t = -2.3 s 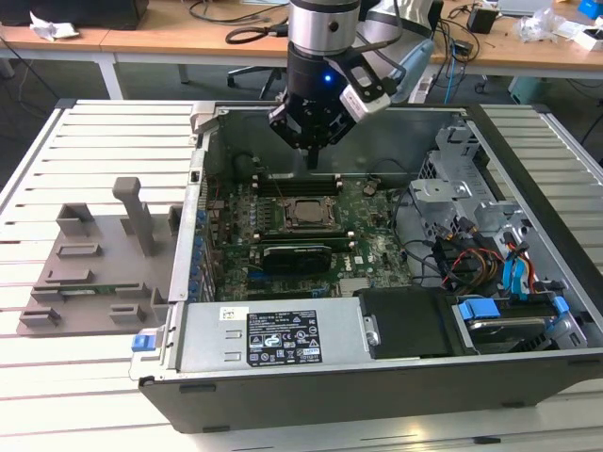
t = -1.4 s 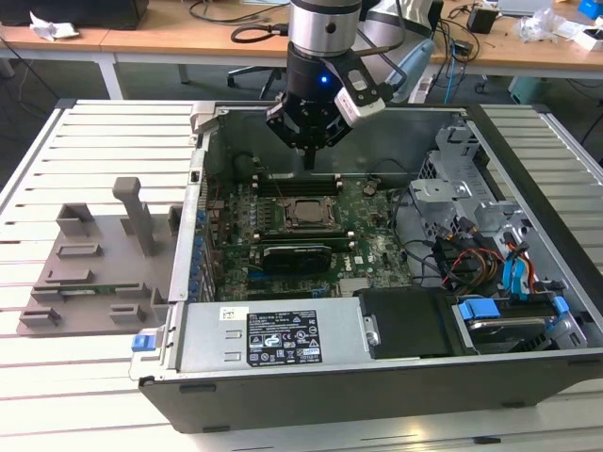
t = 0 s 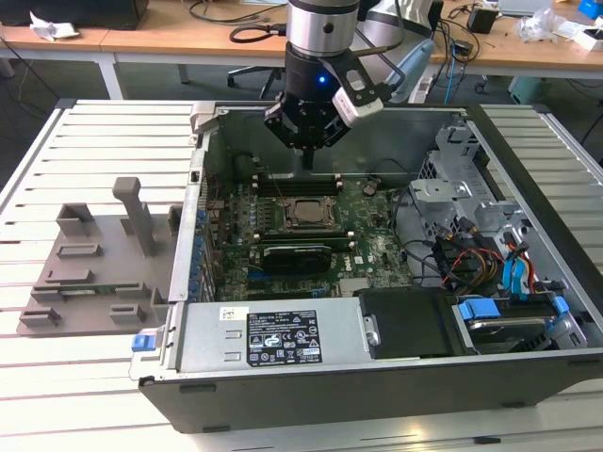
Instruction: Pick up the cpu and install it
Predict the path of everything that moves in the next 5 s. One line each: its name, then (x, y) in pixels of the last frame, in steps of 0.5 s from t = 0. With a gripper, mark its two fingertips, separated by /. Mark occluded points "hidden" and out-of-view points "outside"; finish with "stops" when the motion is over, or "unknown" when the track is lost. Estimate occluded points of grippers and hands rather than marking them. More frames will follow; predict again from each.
gripper: (305, 168)/(305, 168) (302, 168)/(302, 168) (300, 168)/(299, 168) (290, 169)/(290, 169) (269, 173)/(268, 173) (264, 172)/(263, 172) (261, 172)/(261, 172) (261, 174)/(260, 174) stops

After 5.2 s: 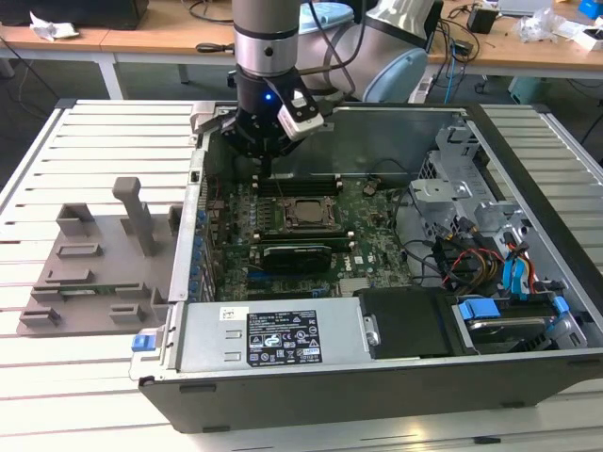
metal CPU socket lever: (278, 184) (280, 183) (281, 183) (283, 183) (290, 185) (297, 187) (302, 189) stops
gripper: (266, 176)/(265, 176) (268, 176)/(268, 176) (273, 177)/(272, 177) (276, 177)/(276, 177) (280, 177)/(280, 177) (284, 177)/(284, 177) stops

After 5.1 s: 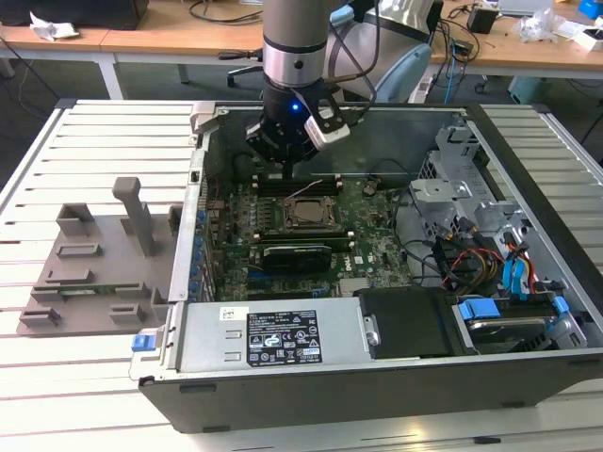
gripper: (286, 179)/(286, 179) (286, 179)/(286, 179) (286, 183)/(286, 183) (287, 185)/(287, 185) (288, 188)/(288, 188) (289, 189)/(289, 189) (291, 189)/(291, 189) (293, 190)/(292, 190) (294, 191)/(294, 191) (297, 192)/(297, 192) (301, 193)/(300, 193)

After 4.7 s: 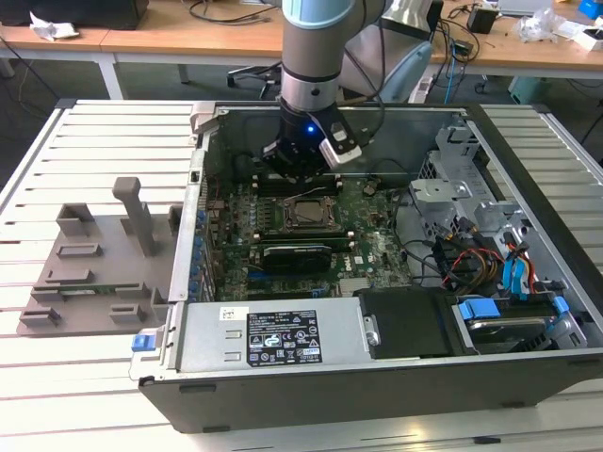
gripper: (299, 192)/(298, 192) (302, 193)/(302, 193) (305, 194)/(304, 194) (308, 195)/(308, 195) (311, 195)/(311, 195) (312, 196)/(312, 196) (313, 197)/(312, 197) (314, 197)/(314, 197) (314, 194)/(314, 194) stops

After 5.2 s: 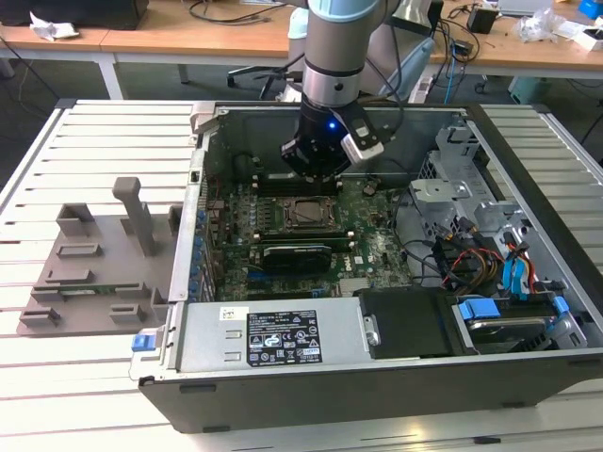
gripper: (315, 192)/(315, 192) (316, 190)/(315, 190) (316, 188)/(316, 188) (316, 186)/(316, 186) (317, 183)/(317, 183) (317, 180)/(317, 180) (318, 177)/(317, 177) stops

